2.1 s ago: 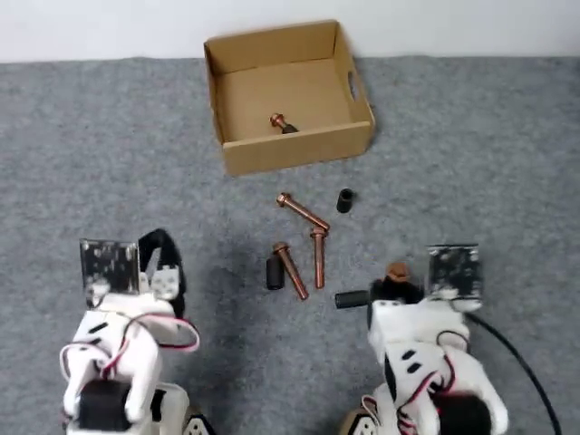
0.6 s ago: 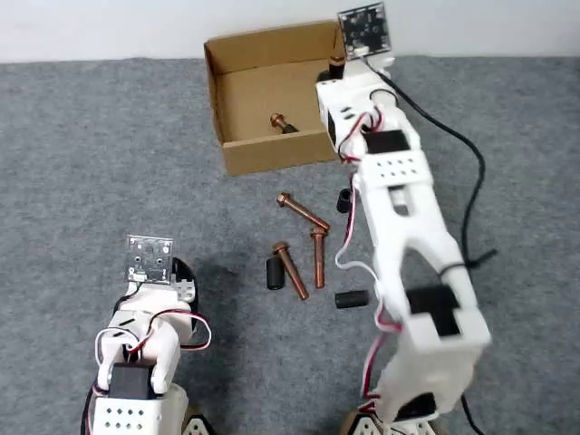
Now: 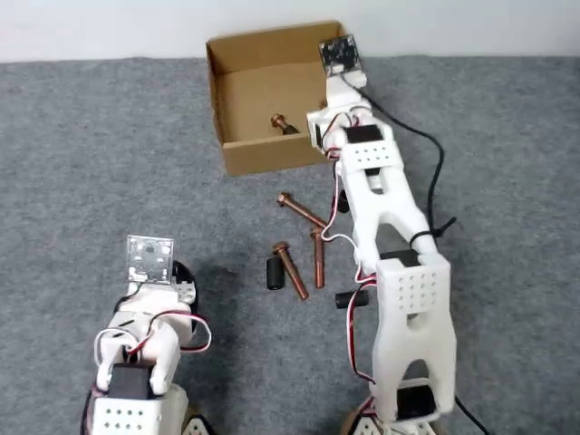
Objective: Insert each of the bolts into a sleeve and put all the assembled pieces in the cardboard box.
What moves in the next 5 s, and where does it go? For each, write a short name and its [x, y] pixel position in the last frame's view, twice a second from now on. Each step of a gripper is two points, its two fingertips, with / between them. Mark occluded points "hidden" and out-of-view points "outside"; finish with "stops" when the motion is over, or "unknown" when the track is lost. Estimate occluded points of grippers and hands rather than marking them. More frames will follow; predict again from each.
black sleeve: [345, 200] [345, 200] [345, 200] [346, 199] [350, 197] [351, 196] [355, 197] hidden hidden hidden [445, 282]
left gripper: [171, 264]/[178, 265] [171, 264]/[178, 265] [171, 264]/[178, 265] [171, 264]/[178, 265] [171, 264]/[178, 265] [171, 264]/[178, 265] [171, 264]/[178, 265] [171, 264]/[178, 265] [176, 266]/[182, 266] [188, 272]/[195, 274] [174, 245]/[181, 247]
right gripper: [321, 121]/[338, 117] [326, 148]/[347, 146] [331, 176]/[355, 175] [336, 194]/[361, 194] [341, 197]/[361, 198] [343, 198]/[359, 198] [349, 200]/[363, 201] [353, 200]/[368, 202] [373, 261]/[389, 263] [413, 270]/[429, 276] [430, 281]/[448, 289]

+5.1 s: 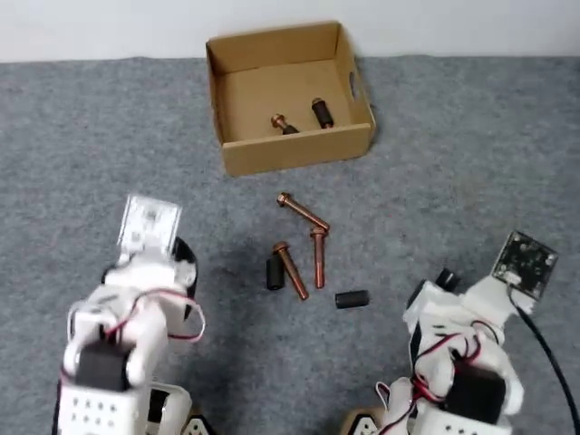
black sleeve: [445, 282] [461, 297] [463, 296] [463, 296] [462, 296] [444, 292] [422, 286] [376, 287] [324, 302] [303, 308] [282, 315]
copper bolt: [319, 257] [319, 257] [319, 257] [319, 257] [316, 257] [309, 242] [300, 224] [257, 262] [247, 282] [246, 277] [244, 273]
left gripper: [171, 239]/[179, 241] [243, 227]/[259, 232] [291, 227]/[318, 234] [300, 237]/[328, 242] [310, 244]/[325, 247] [304, 227]/[317, 230] [294, 203]/[308, 207] [249, 237]/[265, 241] [232, 259]/[251, 263] [228, 257]/[248, 260] [224, 255]/[246, 258]
right gripper: [433, 283]/[451, 292] [448, 295]/[467, 307] [449, 295]/[469, 306] [449, 295]/[469, 306] [448, 295]/[467, 306] [431, 293]/[451, 302] [410, 290]/[430, 297] [364, 297]/[386, 298] [314, 313]/[334, 303] [294, 318]/[313, 305] [274, 324]/[291, 308]

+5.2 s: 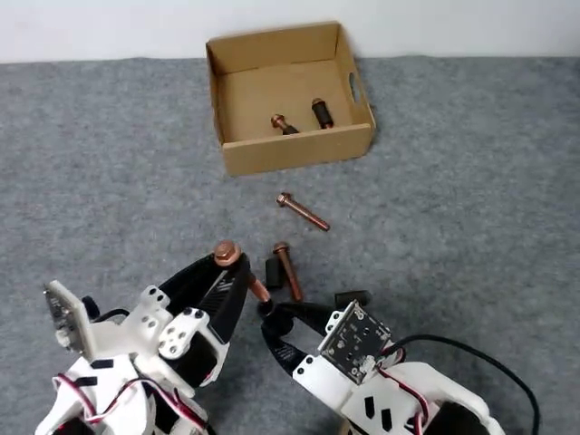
black sleeve: [274, 317] [275, 317] [277, 314] [277, 308] [277, 313] [306, 286] [362, 270] [412, 259] [438, 170] [361, 89] [320, 92]
copper bolt: [244, 271] [246, 279] [244, 286] [256, 295] [272, 307] [305, 285] [363, 271] [411, 261] [436, 174] [361, 93] [321, 96]
left gripper: [222, 255]/[245, 256] [224, 267]/[248, 268] [220, 277]/[246, 279] [236, 287]/[264, 295] [252, 293]/[283, 318] [197, 266]/[218, 279] [151, 246]/[158, 247] [155, 257]/[161, 258] [155, 266]/[161, 266] [155, 268]/[161, 269] [155, 270]/[161, 271]
right gripper: [266, 326]/[283, 309] [268, 327]/[284, 309] [269, 324]/[285, 305] [269, 319]/[284, 296] [271, 332]/[283, 297] [298, 299]/[315, 277] [350, 273]/[374, 269] [398, 262]/[423, 266] [422, 175]/[448, 179] [350, 96]/[371, 94] [313, 99]/[330, 94]

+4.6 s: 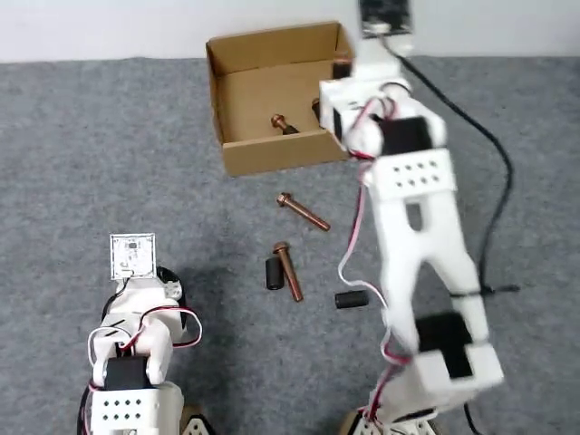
black sleeve: [342, 75] [314, 96] hidden hidden hidden hidden hidden hidden hidden hidden hidden
copper bolt: [342, 80] [316, 100] hidden hidden hidden hidden hidden hidden hidden hidden hidden
copper bolt: [292, 133] [292, 133] [285, 135] [280, 137] hidden hidden hidden [279, 138] stops
black sleeve: [294, 135] [294, 135] [287, 137] [282, 139] hidden hidden hidden [281, 140] stops
right gripper: [332, 82]/[352, 80] [308, 103]/[324, 98] [298, 119]/[318, 112] [296, 139]/[321, 132] [283, 187]/[310, 178] [264, 248]/[292, 238] [265, 267]/[288, 257] [267, 281]/[285, 272] [279, 260]/[294, 254] [310, 238]/[327, 235] [385, 263]/[403, 268]

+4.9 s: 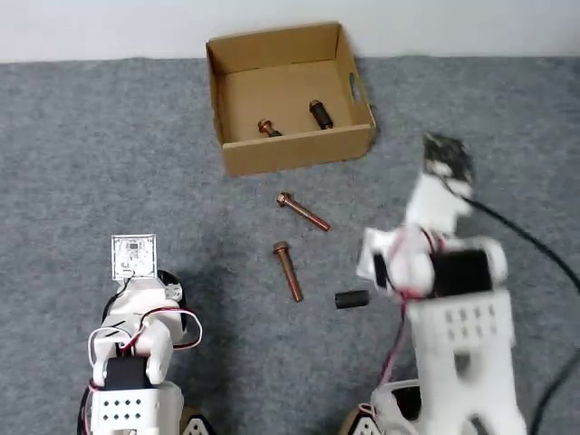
black sleeve: hidden [414, 280] [418, 287] [420, 283] [420, 283] [420, 283] [420, 283] [420, 283] [420, 283] [415, 283] [390, 282]
copper bolt: [288, 271] [288, 271] [288, 271] [288, 271] [288, 271] [288, 271] [288, 271] [286, 273] [288, 271] [289, 256] [240, 248]
left gripper: [155, 272]/[161, 273] [145, 256]/[153, 256] [156, 251]/[174, 250] [195, 235]/[222, 234] [247, 243]/[277, 242] [261, 247]/[290, 246] [273, 251]/[300, 250] [276, 255]/[295, 255] [281, 254]/[295, 255] [280, 236]/[297, 239] [225, 229]/[246, 231]
right gripper: [382, 258]/[399, 263] [401, 281]/[421, 287] [405, 286]/[426, 294] [407, 281]/[429, 291] [407, 281]/[429, 291] [407, 281]/[429, 291] [407, 281]/[429, 291] [407, 281]/[429, 291] [407, 281]/[429, 291] [401, 281]/[424, 291] [375, 283]/[399, 289]

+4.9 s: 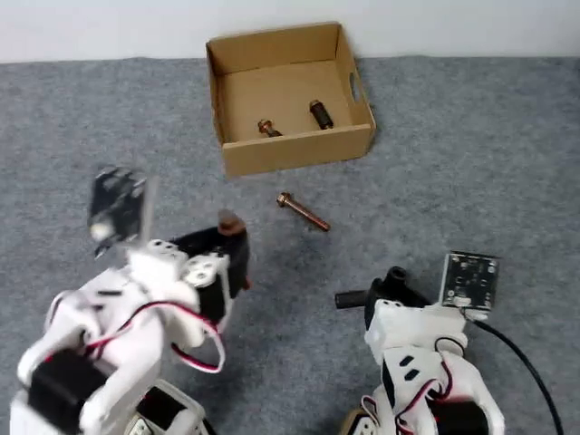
black sleeve: [394, 282] [372, 283] [350, 284] [327, 285] [315, 294] [321, 278] [322, 276] [323, 275] [323, 275] [323, 275] [327, 275]
copper bolt: [237, 249] [252, 244] [267, 240] [282, 235] [290, 234] [294, 249] [307, 251] [313, 255] [317, 260] [322, 274] [327, 274]
left gripper: [223, 230]/[244, 232] [234, 227]/[257, 228] [245, 223]/[271, 224] [256, 219]/[285, 220] [260, 217]/[292, 219] [273, 231]/[299, 235] [289, 230]/[313, 236] [297, 236]/[319, 243] [303, 244]/[324, 252] [307, 258]/[334, 272] [306, 265]/[342, 286]
right gripper: [380, 283]/[403, 289] [358, 285]/[382, 288] [336, 288]/[360, 286] [314, 291]/[338, 285] [304, 300]/[326, 290] [309, 285]/[331, 271] [311, 285]/[332, 266] [312, 285]/[333, 266] [313, 285]/[333, 266] [313, 284]/[334, 265] [317, 282]/[338, 264]

